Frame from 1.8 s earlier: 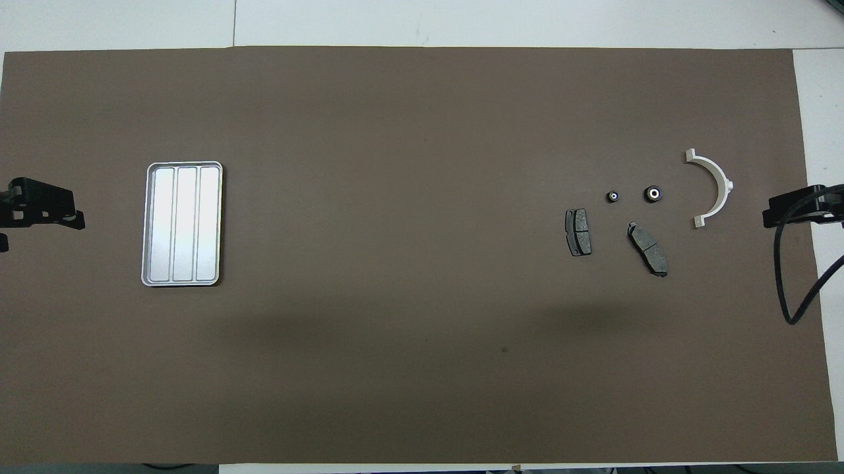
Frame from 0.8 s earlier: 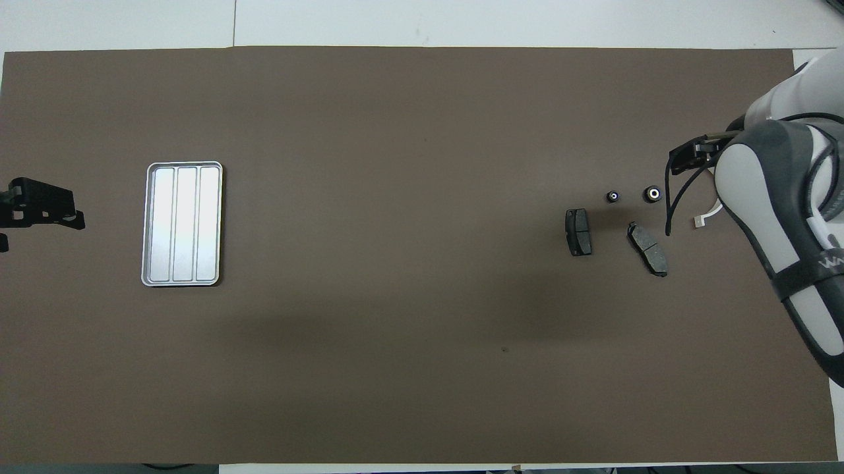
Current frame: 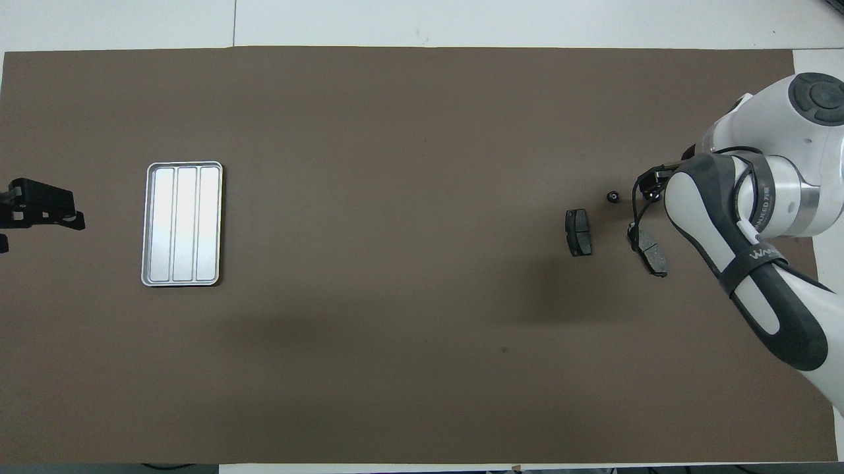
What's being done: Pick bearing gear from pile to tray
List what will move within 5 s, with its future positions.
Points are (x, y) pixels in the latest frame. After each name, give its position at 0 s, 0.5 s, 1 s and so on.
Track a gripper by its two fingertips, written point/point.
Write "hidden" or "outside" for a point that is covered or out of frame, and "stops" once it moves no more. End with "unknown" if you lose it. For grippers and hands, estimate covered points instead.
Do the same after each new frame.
large black bearing gear: (653, 194) (653, 194) (653, 194) hidden hidden hidden hidden hidden (505, 212) hidden hidden
robot's right gripper: (689, 183)/(645, 188) (687, 186)/(644, 193) (683, 185)/(641, 192) (675, 185)/(638, 191) (668, 185)/(635, 191) (659, 187)/(642, 190) (660, 183)/(643, 186) (638, 166)/(618, 167) (518, 204)/(496, 204) (463, 240)/(443, 240) (436, 252)/(418, 252)

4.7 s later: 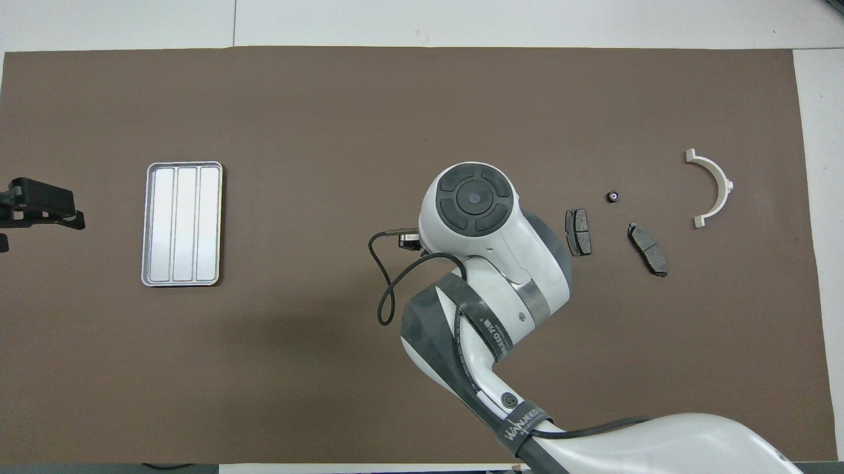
robot's left gripper: (74, 220)/(2, 242) (74, 220)/(2, 242) (74, 220)/(2, 242) (74, 220)/(2, 242) (74, 220)/(2, 242) (89, 221)/(16, 240) (148, 213)/(80, 234) (260, 210)/(203, 239) (394, 225)/(347, 248) (441, 224)/(398, 245) (446, 249)/(405, 267)
robot's right gripper: (450, 245)/(430, 245) (438, 256)/(421, 256) (445, 262)/(429, 262) (455, 259)/(426, 258) (544, 191)/(491, 192) (646, 151)/(595, 163) (659, 159)/(617, 173) (648, 170)/(607, 184) (641, 181)/(602, 194) (637, 183)/(599, 196) (634, 185)/(597, 198)

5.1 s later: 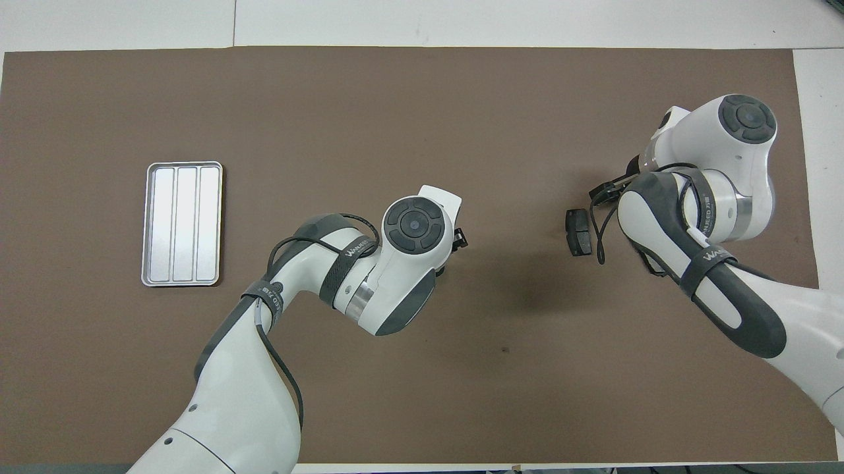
large black bearing gear: (437, 269) hidden hidden hidden hidden hidden hidden (268, 221) (197, 229) (189, 245) (192, 254)
robot's left gripper: (447, 247)/(405, 265) (459, 253)/(418, 272) (455, 257)/(414, 276) (450, 260)/(415, 277) (439, 264)/(424, 271) (435, 262)/(420, 270) (380, 226)/(364, 235) (274, 220)/(257, 227) (199, 226)/(182, 230) (190, 240)/(173, 245) (198, 252)/(182, 256)
robot's right gripper: (633, 186)/(596, 199) (626, 189)/(597, 199) (616, 191)/(606, 194) (614, 181)/(602, 184) (570, 179)/(557, 182) (570, 179)/(556, 182) (568, 181)/(555, 183) (496, 213)/(482, 213) (447, 253)/(434, 253) (428, 264)/(416, 264) (431, 262)/(420, 262)

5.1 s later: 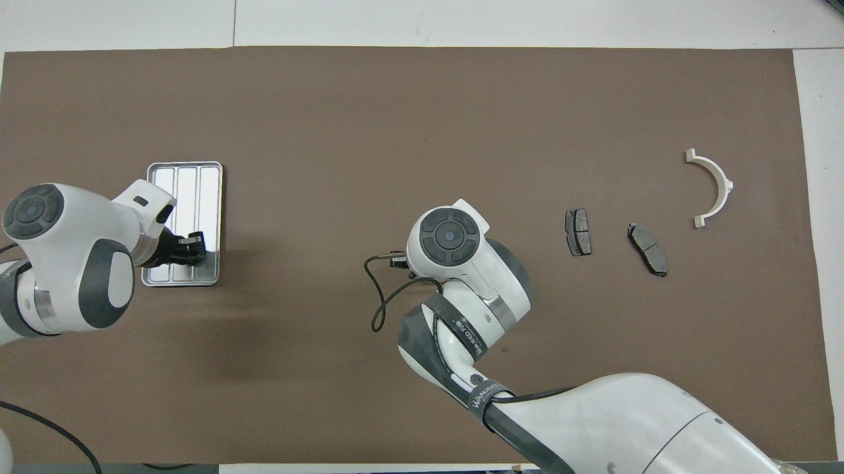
robot's left gripper: (198, 252)/(182, 257) (205, 247)/(171, 256) (227, 211)/(179, 225) (317, 212)/(270, 231) (429, 233)/(385, 253) (437, 240)/(395, 259) (441, 250)/(401, 271) (439, 257)/(405, 274) (437, 262)/(415, 273) stops
robot's right gripper: (432, 262)/(420, 262) (434, 262)/(419, 262) (455, 246)/(415, 244) (537, 214)/(489, 216) (699, 177)/(639, 189) (815, 175)/(745, 188) (829, 189)/(756, 199) (838, 190)/(766, 198) (832, 199)/(762, 206) (832, 216)/(761, 224) (830, 217)/(760, 224)

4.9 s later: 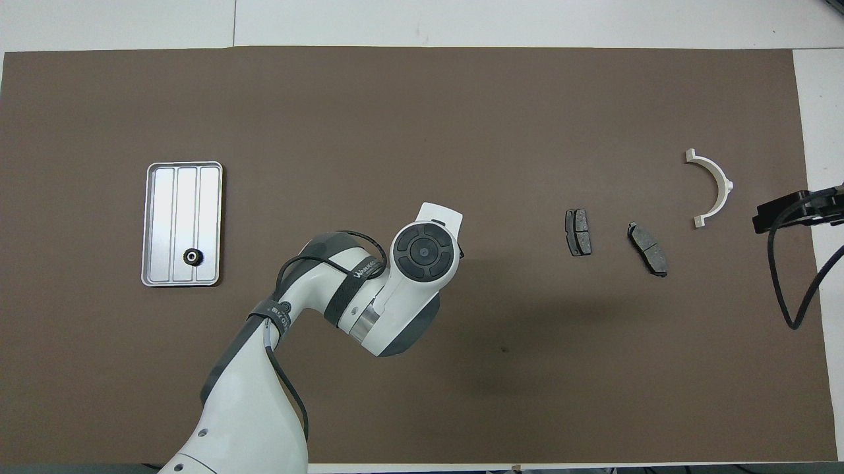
robot's left gripper: (433, 263)/(416, 272) (433, 263)/(416, 271) (427, 262)/(417, 268) (408, 248)/(399, 254) (330, 213)/(319, 219) (222, 194)/(211, 199) (187, 202)/(175, 206) (180, 209)/(169, 213) (185, 211)/(167, 217) (184, 196)/(138, 212) (113, 213)/(53, 235)

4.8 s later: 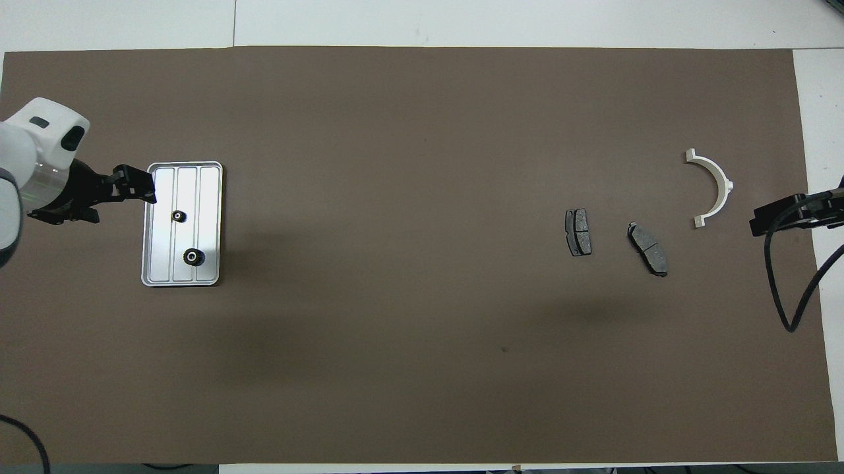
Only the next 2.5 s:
robot's left gripper: (149, 196)/(95, 214) (88, 240)/(23, 263) (87, 223)/(22, 246) (84, 207)/(18, 230) (87, 202)/(20, 224) (90, 200)/(22, 222)

